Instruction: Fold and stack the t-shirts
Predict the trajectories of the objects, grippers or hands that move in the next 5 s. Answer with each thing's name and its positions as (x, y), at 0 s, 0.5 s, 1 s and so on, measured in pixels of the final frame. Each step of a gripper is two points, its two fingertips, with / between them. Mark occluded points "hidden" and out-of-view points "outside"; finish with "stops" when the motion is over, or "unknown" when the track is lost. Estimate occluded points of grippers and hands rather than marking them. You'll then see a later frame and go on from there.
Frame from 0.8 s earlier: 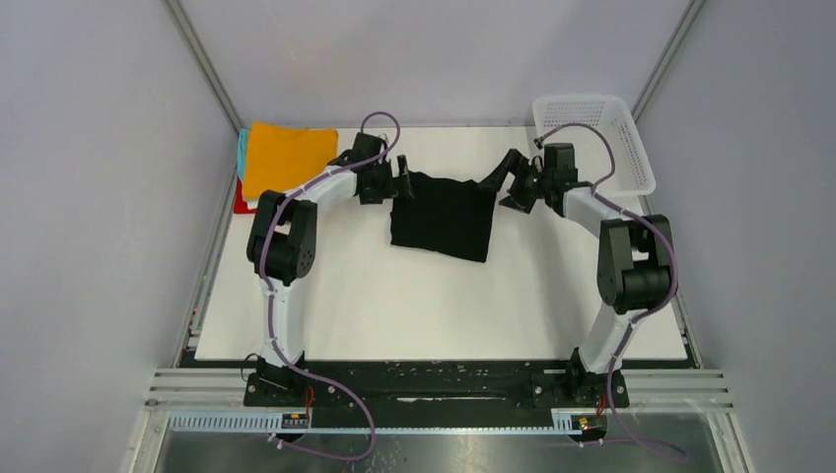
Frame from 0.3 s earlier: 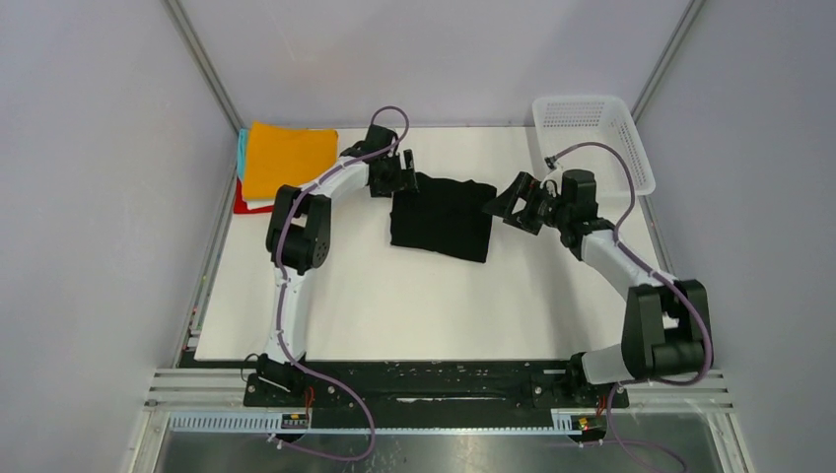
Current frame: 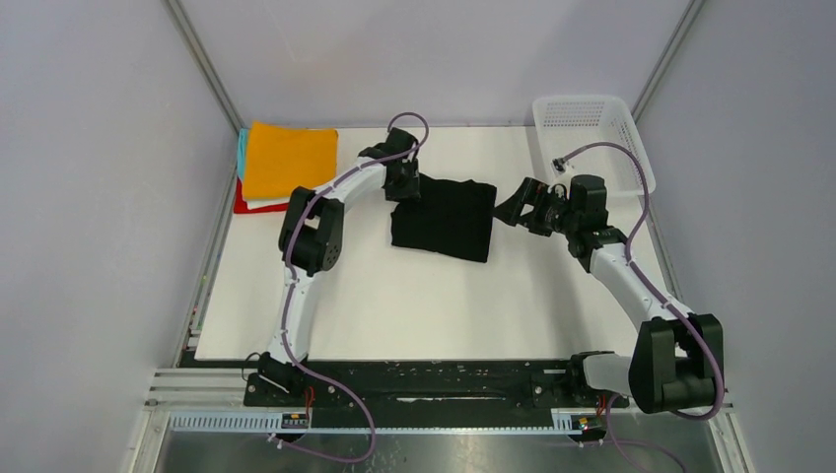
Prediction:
black folded t-shirt: (443, 216) (426, 210) (387, 189) (359, 164) (338, 139) (326, 128) (320, 127) (310, 139) (293, 145) (286, 146) (285, 148)
robot's left gripper: (403, 200)/(416, 199) (391, 194)/(393, 194) (352, 166)/(353, 167) (325, 137)/(326, 137) (316, 107)/(317, 108) (317, 99)/(319, 100) (306, 86)/(308, 86) (282, 97)/(284, 97) (254, 126)/(255, 127) (240, 126)/(241, 126) (227, 138)/(259, 140)
robot's right gripper: (492, 211)/(516, 218) (500, 217)/(527, 223) (506, 216)/(535, 223) (505, 215)/(534, 222) (506, 214)/(535, 222) (508, 213)/(537, 220) (508, 212)/(537, 219) (508, 214)/(537, 221) (507, 220)/(536, 228) stops

